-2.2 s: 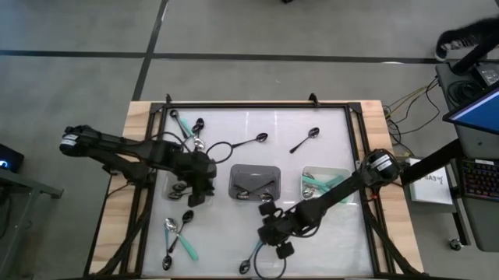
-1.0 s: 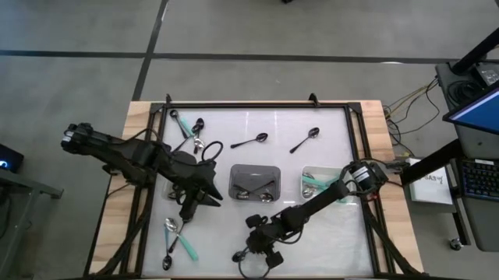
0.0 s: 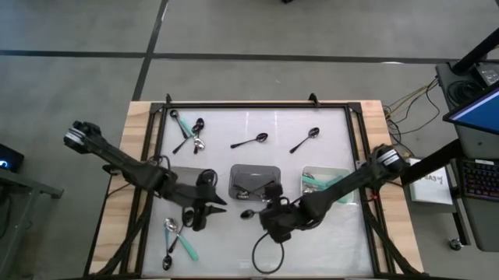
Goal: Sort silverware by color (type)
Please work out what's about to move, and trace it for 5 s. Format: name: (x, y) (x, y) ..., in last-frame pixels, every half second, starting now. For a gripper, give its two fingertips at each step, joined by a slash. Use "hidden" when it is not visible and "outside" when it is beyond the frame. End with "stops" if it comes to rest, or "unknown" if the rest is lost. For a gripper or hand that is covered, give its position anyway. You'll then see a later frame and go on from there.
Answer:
blue-handled spoon: (262, 212) (261, 191) (255, 182) (256, 181) (250, 179) (223, 173) (197, 166) (177, 162) (179, 169) (190, 183) (192, 187)
robot's left gripper: (227, 205)/(226, 210) (237, 196)/(237, 201) (246, 180)/(248, 184) (245, 174)/(248, 178) (247, 177)/(248, 178) (245, 175)/(245, 175) (210, 155)/(210, 155) (185, 163)/(185, 163) (177, 164)/(178, 164) (179, 162)/(182, 166) (183, 191)/(185, 196)
robot's right gripper: (263, 211)/(263, 211) (263, 183)/(263, 183) (258, 178)/(258, 178) (258, 179)/(258, 179) (258, 179)/(258, 179) (256, 181)/(258, 177) (263, 180)/(265, 175) (264, 187)/(266, 182) (264, 187)/(266, 183) (264, 187)/(266, 183) (264, 193)/(266, 189)

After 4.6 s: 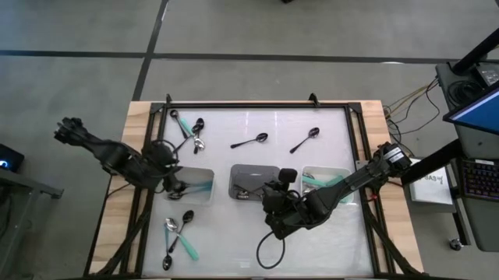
silver spoon with mint-green handle: (182, 239) (182, 239) (182, 239) (182, 239) (182, 239) (189, 235) (198, 231) (206, 227) (217, 213) (224, 202) (225, 199)
robot's left gripper: (180, 162)/(183, 167) (186, 198)/(188, 203) (179, 228)/(182, 233) (190, 245)/(188, 252) (191, 244)/(188, 251) (193, 241)/(191, 248) (193, 237)/(193, 239) (212, 230)/(212, 232) (231, 202)/(232, 204) (235, 195)/(236, 197) (236, 193)/(237, 195)
robot's right gripper: (264, 187)/(265, 183) (264, 194)/(266, 189) (264, 194)/(266, 189) (263, 194)/(264, 190) (262, 195)/(263, 190) (262, 195)/(263, 190) (261, 195)/(262, 191) (260, 195)/(262, 191) (258, 195)/(260, 191) (257, 193)/(259, 189) (253, 192)/(255, 188)

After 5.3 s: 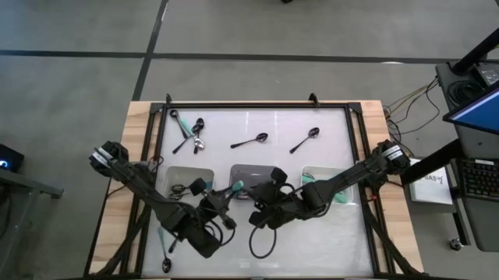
silver spoon with mint-green handle: (225, 194) (226, 191) (226, 188) (227, 187) (227, 186) (229, 185) hidden hidden (315, 178) hidden hidden
robot's left gripper: (234, 186)/(235, 187) (231, 179)/(233, 181) (232, 179)/(233, 180) (232, 179)/(234, 180) (232, 178)/(234, 179) stops
robot's right gripper: (249, 191)/(251, 187) (246, 183)/(248, 179) (242, 181)/(245, 177) (239, 176)/(241, 172) (235, 177)/(238, 173) (233, 172)/(236, 168) (234, 171)/(235, 169) (249, 164)/(250, 162) (302, 161)/(303, 160) (313, 176)/(314, 174) (314, 178)/(315, 176)

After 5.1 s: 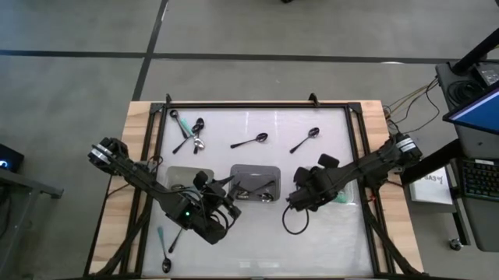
black spoon: (181, 229) (181, 229) (181, 229) (181, 229) (183, 229) (184, 229) (191, 232) (218, 225) (249, 188) (257, 184) (257, 187)
robot's left gripper: (235, 176)/(239, 180) (231, 218)/(233, 224) (184, 231)/(188, 235) (179, 225)/(183, 229) (184, 224)/(188, 228) (188, 226)/(191, 229) (194, 229)/(194, 229) (223, 219)/(223, 219) (260, 184)/(260, 184) (260, 180)/(260, 181) (257, 187)/(258, 190)
robot's right gripper: (315, 181)/(317, 177) (313, 185)/(317, 176) (293, 191)/(296, 182) (291, 191)/(294, 183) (291, 189)/(294, 182) (291, 189)/(294, 182) (290, 190)/(293, 182) (288, 186)/(291, 178) stops

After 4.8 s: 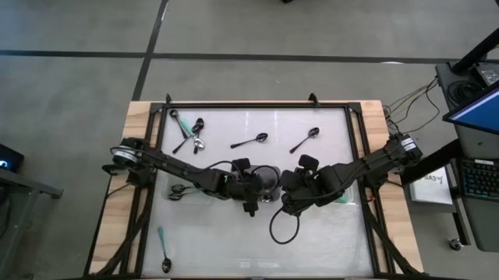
blue-handled spoon: (164, 251) (164, 251) (164, 251) hidden hidden hidden hidden (188, 243) (211, 223) (218, 191) (201, 177)
robot's left gripper: (260, 179)/(260, 182) (236, 209)/(237, 211) (180, 227)/(181, 228) (164, 240)/(168, 243) (161, 250)/(167, 252) (163, 252)/(169, 254) (170, 254)/(170, 254) (188, 247)/(188, 247) (214, 222)/(214, 222) (226, 184)/(226, 184) (206, 169)/(206, 169)
robot's right gripper: (287, 186)/(290, 178) (287, 186)/(290, 178) (286, 185)/(289, 177) (287, 185)/(289, 177) (287, 185)/(289, 176) (287, 185)/(288, 176) (287, 185)/(288, 177) (286, 184)/(288, 176) (290, 169)/(293, 161) (284, 151)/(286, 144) (283, 140)/(285, 133)

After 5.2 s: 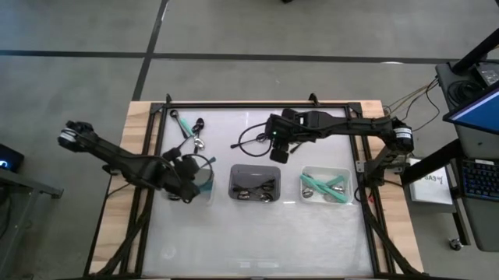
blue-handled spoon: (194, 171) (190, 173) (188, 189) stops
black spoon: (252, 141) (252, 141) (252, 141) (252, 141) (252, 141) (252, 141) (253, 141) (253, 140) (252, 143) (260, 147) (259, 166)
robot's left gripper: (197, 170)/(197, 170) (192, 172)/(192, 172) (198, 173)/(200, 178) (201, 147)/(205, 151) (233, 140)/(235, 144) (246, 136)/(247, 140) (247, 139)/(248, 142) (247, 141)/(248, 144) (248, 146)/(248, 146) (258, 141)/(258, 141) (254, 174)/(254, 174)
robot's right gripper: (275, 140)/(277, 133) (271, 147)/(272, 140) (271, 145)/(272, 138) (278, 127)/(280, 120) (280, 127)/(282, 120) stops

